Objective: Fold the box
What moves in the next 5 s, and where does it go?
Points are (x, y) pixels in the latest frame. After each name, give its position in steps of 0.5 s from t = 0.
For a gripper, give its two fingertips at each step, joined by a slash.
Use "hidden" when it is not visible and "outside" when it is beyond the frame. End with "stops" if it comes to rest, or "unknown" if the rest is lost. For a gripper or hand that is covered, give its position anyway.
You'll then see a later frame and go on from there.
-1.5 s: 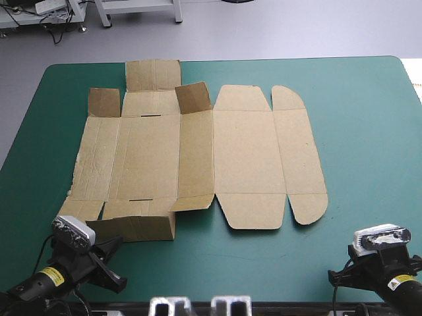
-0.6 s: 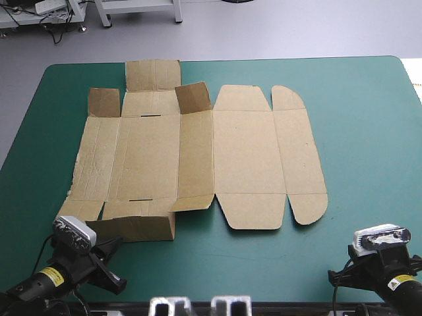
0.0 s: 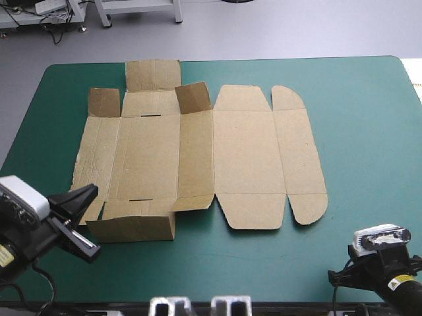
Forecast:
brown cardboard box: (194, 152) (194, 152) (194, 152) (194, 152) (194, 152) (194, 152) (194, 152) (198, 151) (204, 149) (205, 148) (207, 146)
left gripper: (92, 185)/(98, 190) (74, 174)/(77, 179) (55, 164)/(56, 168) (37, 154)/(35, 158) (63, 166)/(61, 172) (73, 173)/(60, 183) (79, 174)/(63, 185) (95, 166)/(85, 175) (106, 161)/(99, 167) (111, 156)/(106, 160) (116, 151)/(113, 153)

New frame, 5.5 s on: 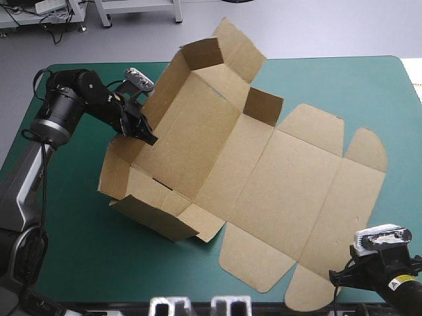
brown cardboard box: (245, 169) (245, 184) (233, 190) (220, 196) (224, 201) (226, 204) (226, 204) stops
left gripper: (146, 134)/(144, 136) (171, 114)/(170, 112) (184, 111)/(183, 109) (196, 109)/(196, 107) (193, 119)/(193, 121) (191, 125)/(191, 128) (192, 124)/(192, 127) stops
right gripper: (351, 250)/(355, 248) (351, 250)/(355, 248) (349, 248)/(354, 246) (348, 246)/(353, 243) (353, 157)/(354, 159) (348, 104)/(348, 110) (330, 107)/(330, 111) (311, 109)/(313, 113) (304, 132)/(305, 136) (299, 159)/(300, 163) (291, 165)/(293, 169)

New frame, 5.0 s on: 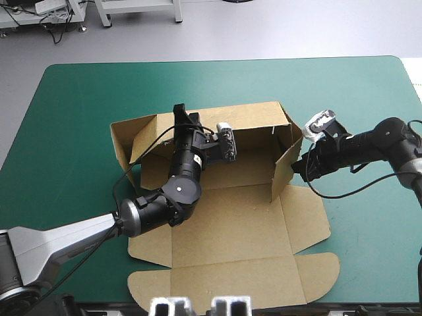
brown cardboard box: (223, 205) (225, 201) (227, 197) (226, 191) (226, 188) (222, 188) (219, 192) (219, 193) (221, 199) (226, 211) (225, 208)
left gripper: (192, 121)/(192, 124) (191, 120)/(191, 124) (191, 121)/(191, 124) (191, 121)/(191, 124) (189, 119)/(189, 122) (187, 118)/(187, 123) (197, 102)/(196, 134) (225, 109)/(219, 140) (207, 105)/(201, 130) (126, 95)/(123, 108) (91, 95)/(89, 102)
right gripper: (291, 165)/(293, 169) (282, 149)/(284, 153) (270, 145)/(276, 149) (264, 137)/(278, 137) (266, 129)/(280, 127) (264, 123)/(277, 122) (262, 124)/(274, 123) (263, 127)/(272, 126) (269, 134)/(276, 133) (279, 149)/(285, 148) (283, 147)/(290, 147)

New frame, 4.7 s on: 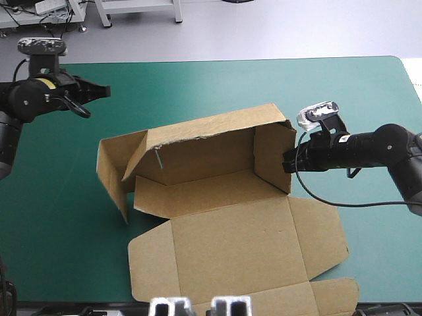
brown cardboard box: (228, 217) (224, 202) (220, 187) (222, 182) (225, 181) (227, 183) (228, 185) (239, 175) (243, 144) (240, 125) (241, 118)
left gripper: (92, 91)/(91, 98) (89, 98)/(88, 105) (86, 105)/(86, 111) (86, 107)/(85, 113) (87, 108)/(86, 114) (88, 110)/(87, 115) (88, 110)/(88, 116) (90, 94)/(89, 99) (93, 74)/(93, 78) (115, 67)/(115, 71) (123, 65)/(123, 69)
right gripper: (284, 155)/(289, 155) (283, 140)/(291, 141) (283, 125)/(294, 128) (286, 100)/(299, 96) (286, 92)/(300, 85) (282, 110)/(291, 107) (278, 129)/(283, 129) (289, 105)/(293, 104) (311, 68)/(316, 67) (316, 39)/(322, 38) (315, 36)/(320, 35)

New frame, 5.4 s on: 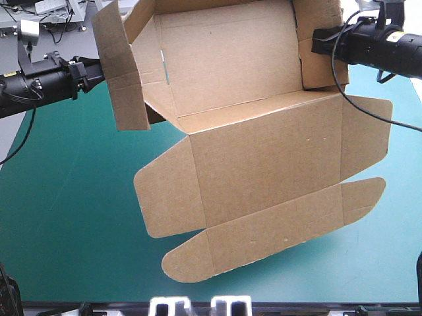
brown cardboard box: (245, 115) (242, 120) (244, 117) (244, 112) (233, 117) (223, 123) (215, 136) (223, 173) (226, 201) (221, 209) (222, 209)
left gripper: (121, 65)/(121, 69) (133, 66)/(133, 70) (139, 67)/(139, 71) (149, 71)/(150, 76) (147, 76)/(147, 81) (137, 81)/(138, 86) (131, 85)/(130, 90) (146, 110)/(143, 113) (162, 136)/(159, 138) (165, 145)/(161, 146) (169, 147)/(160, 147)
right gripper: (314, 34)/(319, 34) (300, 41)/(306, 40) (300, 39)/(306, 39) (296, 37)/(301, 36) (281, 43)/(286, 42) (265, 48)/(270, 48) (258, 62)/(264, 61) (271, 97)/(276, 96) (267, 126)/(272, 125) (260, 142)/(265, 141) (259, 143)/(267, 143)

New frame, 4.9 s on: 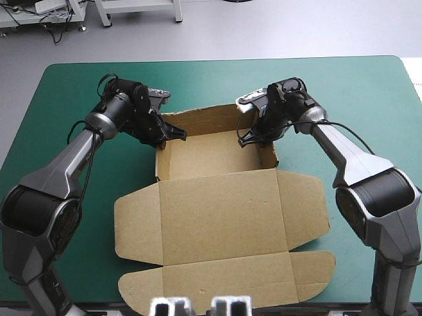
brown cardboard box: (222, 209) (223, 210) (229, 203) (232, 198) (232, 195) (232, 191) (232, 190) (232, 190) (251, 187) (297, 179) (343, 172)
left gripper: (166, 145)/(162, 146) (182, 155)/(153, 151) (185, 145)/(154, 142) (180, 133)/(151, 131) (171, 118)/(143, 118) (162, 104)/(136, 105) (138, 123)/(117, 122) (105, 163)/(89, 160) (82, 186)/(70, 182) (74, 185)/(62, 181) (66, 184)/(54, 180)
right gripper: (260, 142)/(265, 142) (258, 148)/(273, 146) (257, 137)/(276, 133) (259, 124)/(280, 120) (264, 110)/(284, 106) (268, 96)/(288, 93) (270, 97)/(289, 94) (269, 108)/(287, 105) (292, 114)/(307, 112) (348, 114)/(360, 113) (404, 113)/(412, 114)

